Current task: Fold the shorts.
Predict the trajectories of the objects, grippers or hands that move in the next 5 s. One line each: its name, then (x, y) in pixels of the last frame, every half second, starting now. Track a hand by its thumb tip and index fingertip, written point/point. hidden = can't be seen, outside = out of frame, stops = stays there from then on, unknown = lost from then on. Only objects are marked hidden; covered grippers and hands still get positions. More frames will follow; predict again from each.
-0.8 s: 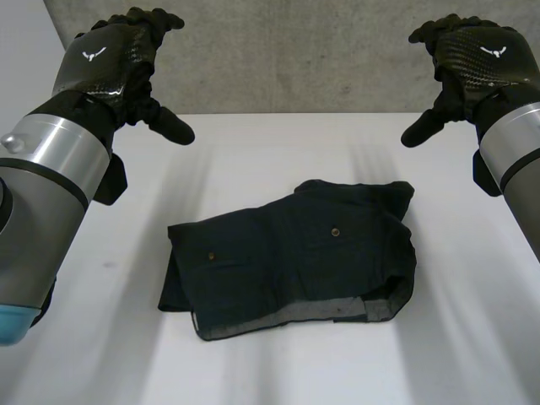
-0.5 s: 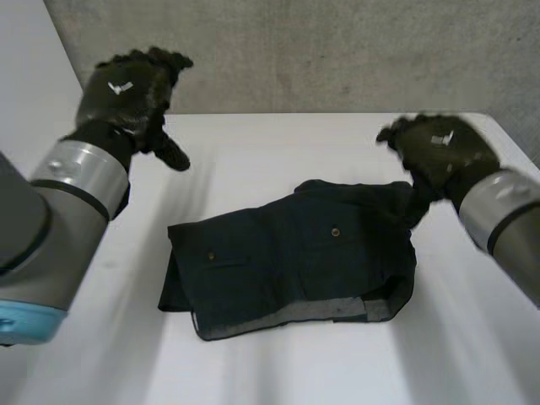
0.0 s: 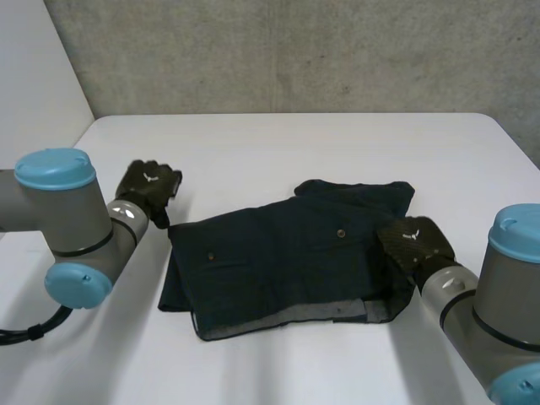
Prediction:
dark green shorts: (294, 257) (321, 257) (321, 257) (321, 256) (314, 254) (307, 252) (262, 168) (283, 202) (300, 224) (297, 253) (297, 253)
left robot hand: (164, 225)/(178, 177) (186, 238)/(197, 204) (175, 244)/(191, 199) (179, 248)/(193, 201) (188, 247)/(203, 216) (197, 247)/(212, 231) outside (118, 55)/(148, 21) (217, 101)/(239, 56) (203, 173)/(224, 105) (205, 397)/(229, 333)
right robot hand: (393, 280)/(380, 245) (464, 152)/(456, 116) (359, 274)/(342, 221) (331, 322)/(316, 291) (348, 279)/(334, 246) (365, 235)/(352, 201) outside (474, 63)/(468, 25) (381, 103)/(374, 59) (417, 219)/(392, 152) (445, 326)/(402, 267)

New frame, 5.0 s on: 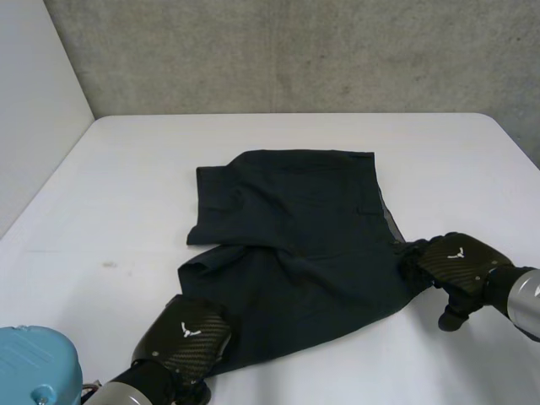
dark green shorts: (297, 253) (293, 247) (299, 263) (305, 279) (309, 279) (311, 256) (312, 232) (312, 228) (339, 232) (296, 237) (284, 241)
left robot hand: (205, 397)/(229, 333) (215, 381)/(238, 336) (197, 376)/(226, 326) (179, 371)/(214, 316) (175, 345)/(210, 289) (192, 289)/(220, 234) (209, 232)/(229, 180) (204, 242)/(219, 183) (178, 216)/(198, 137) (179, 188)/(196, 98) (229, 199)/(252, 132)
right robot hand: (445, 326)/(402, 267) (426, 305)/(395, 255) (436, 313)/(405, 270) (446, 322)/(416, 286) (444, 310)/(415, 276) (424, 266)/(397, 229) (405, 221)/(379, 181) (403, 243)/(384, 203) (440, 230)/(426, 198) (271, 250)/(255, 232) (317, 220)/(295, 160)

